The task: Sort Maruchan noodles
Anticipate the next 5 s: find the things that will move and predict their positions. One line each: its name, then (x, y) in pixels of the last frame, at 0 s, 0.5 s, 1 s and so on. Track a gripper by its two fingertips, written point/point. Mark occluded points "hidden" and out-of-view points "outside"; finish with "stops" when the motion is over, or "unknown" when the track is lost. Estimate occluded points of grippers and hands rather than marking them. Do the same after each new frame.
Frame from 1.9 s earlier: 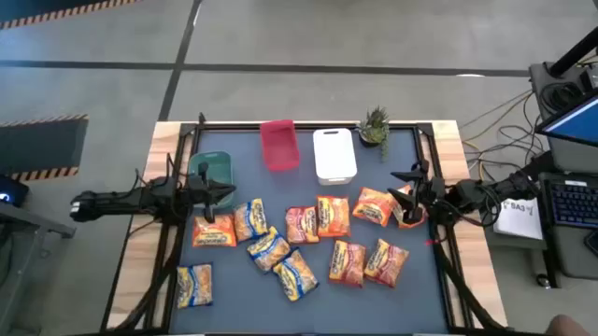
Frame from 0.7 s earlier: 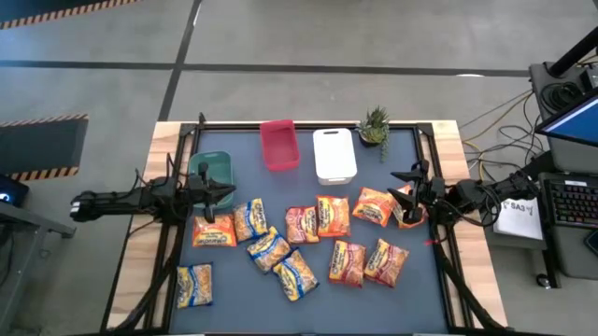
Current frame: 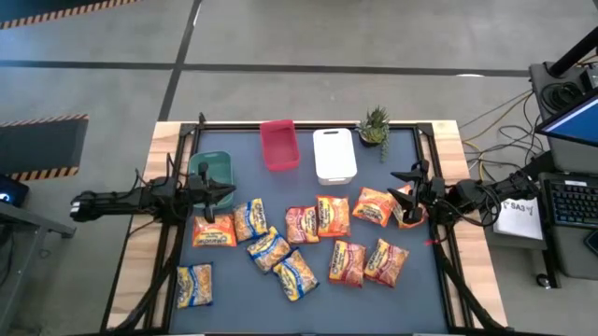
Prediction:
robot's left gripper: (236, 188)/(236, 188) (236, 187)/(236, 187) (223, 165)/(223, 165) (223, 155)/(223, 155) (232, 160)/(232, 160) (248, 174)/(248, 174) (268, 200)/(268, 200) (275, 230)/(275, 230) (283, 238)/(283, 238) (306, 236)/(306, 236) (312, 228)/(312, 228)
robot's right gripper: (381, 193)/(384, 178) (381, 193)/(384, 178) (389, 182)/(388, 172) (377, 163)/(384, 154) (361, 161)/(371, 153) (338, 163)/(347, 154) (323, 187)/(331, 178) (323, 224)/(330, 213) (340, 238)/(349, 230) (356, 227)/(366, 218) (350, 204)/(359, 195)

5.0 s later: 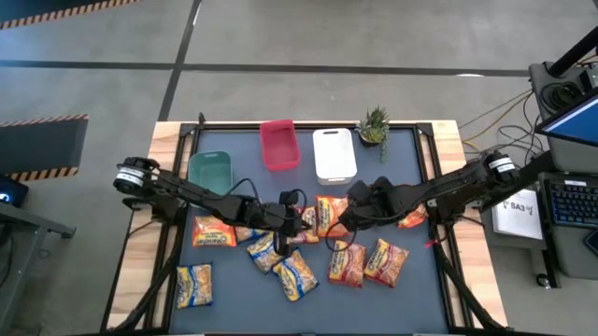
orange noodle packet: hidden (374, 206) (374, 206) (374, 206) (374, 206) (374, 206) (369, 206) (363, 205) stops
robot's left gripper: (312, 228)/(312, 228) (321, 229)/(321, 229) (322, 223)/(322, 223) (324, 219)/(324, 219) (322, 216)/(322, 216) (321, 215)/(321, 215) (320, 216)/(320, 216) (319, 216)/(319, 216) (319, 216)/(319, 216) (318, 214)/(318, 214) (311, 203)/(311, 203)
robot's right gripper: (350, 204)/(359, 195) (336, 206)/(346, 198) (332, 196)/(342, 187) (337, 207)/(346, 197) (348, 211)/(357, 203) (346, 210)/(356, 205) (334, 213)/(345, 208) (326, 211)/(334, 206) (327, 210)/(332, 207) stops

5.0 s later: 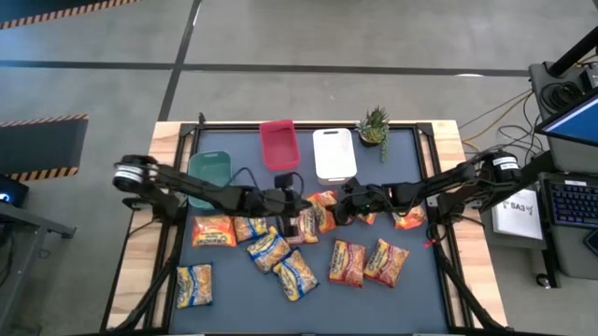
orange noodle packet: (325, 211) (320, 194) (329, 165) (335, 153) (330, 155) (328, 156) (325, 156) stops
robot's left gripper: (311, 203)/(311, 203) (289, 188)/(289, 188) (273, 178)/(273, 178) (270, 177)/(270, 177) (268, 178)/(268, 178) (268, 178)/(268, 178) (269, 178)/(269, 178) (269, 178)/(269, 178) (269, 178)/(269, 178) (270, 180)/(270, 180) (276, 193)/(276, 193)
robot's right gripper: (326, 207)/(329, 205) (322, 195)/(325, 192) (327, 163)/(331, 160) (332, 144)/(338, 142) (323, 152)/(329, 150) (321, 154)/(329, 151) (312, 153)/(322, 150) (311, 153)/(321, 149) (306, 147)/(316, 142) (300, 178)/(307, 169) (302, 208)/(307, 198)

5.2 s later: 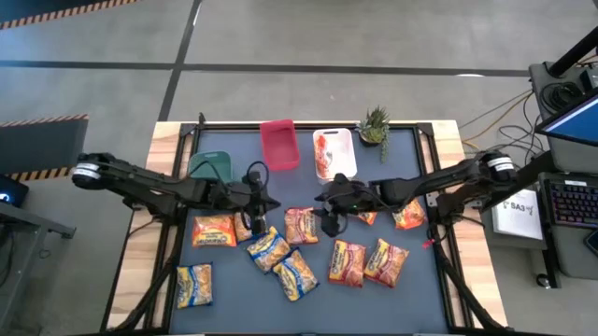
blue noodle packet: (249, 219) (249, 219) (249, 219) (249, 219) (249, 219) (249, 219) (250, 219) (252, 218) (262, 216) stops
robot's left gripper: (280, 205)/(280, 205) (284, 215)/(284, 215) (288, 236)/(288, 236) (296, 246)/(296, 246) (273, 241)/(273, 243) (263, 223)/(265, 234) (260, 224)/(263, 233) (265, 227)/(265, 227) (278, 216)/(278, 216) (277, 227)/(277, 228) (280, 219)/(283, 229)
robot's right gripper: (311, 210)/(314, 200) (330, 203)/(331, 190) (339, 205)/(339, 191) stops

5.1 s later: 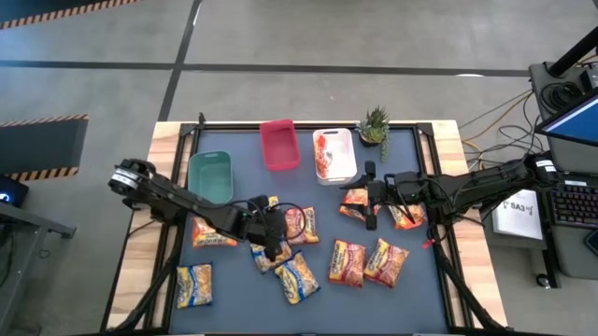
blue noodle packet: (264, 216) (265, 215) (265, 215) (267, 213) (269, 211) (269, 210) (268, 209) (265, 207) (268, 206) (277, 204) hidden
robot's left gripper: (280, 219)/(284, 231) (279, 218)/(282, 228) (278, 222)/(278, 223) (282, 214)/(282, 214) (284, 211)/(284, 211) (280, 209)/(285, 219) (276, 208)/(281, 223) (272, 206)/(276, 216) (278, 211)/(278, 212) (281, 200)/(281, 200) (278, 165)/(278, 165)

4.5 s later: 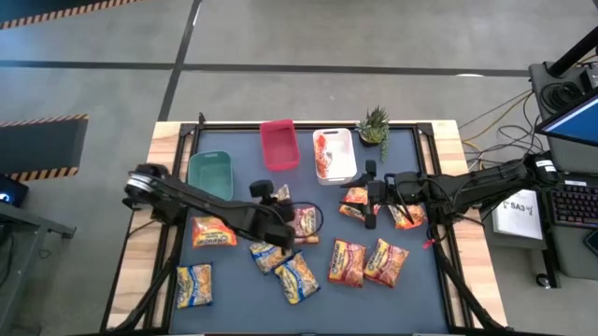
blue noodle packet: (277, 204) hidden hidden (280, 149) stops
robot's left gripper: (281, 200)/(281, 200) (278, 165)/(278, 165) (269, 119)/(269, 119) (270, 120)/(270, 120) (284, 145)/(284, 145) (286, 147)/(286, 148) (286, 150)/(288, 158) (284, 208)/(283, 214) (280, 225)/(279, 231) (284, 227)/(285, 232) (282, 215)/(288, 224)
robot's right gripper: (339, 201)/(340, 188) (339, 200)/(340, 186) (339, 195)/(341, 182) (340, 196)/(341, 182) (340, 196)/(341, 182) (340, 196)/(341, 182) (340, 188)/(343, 175) (335, 200)/(338, 191) (322, 231)/(324, 224) (318, 233)/(325, 226) (314, 224)/(319, 217)

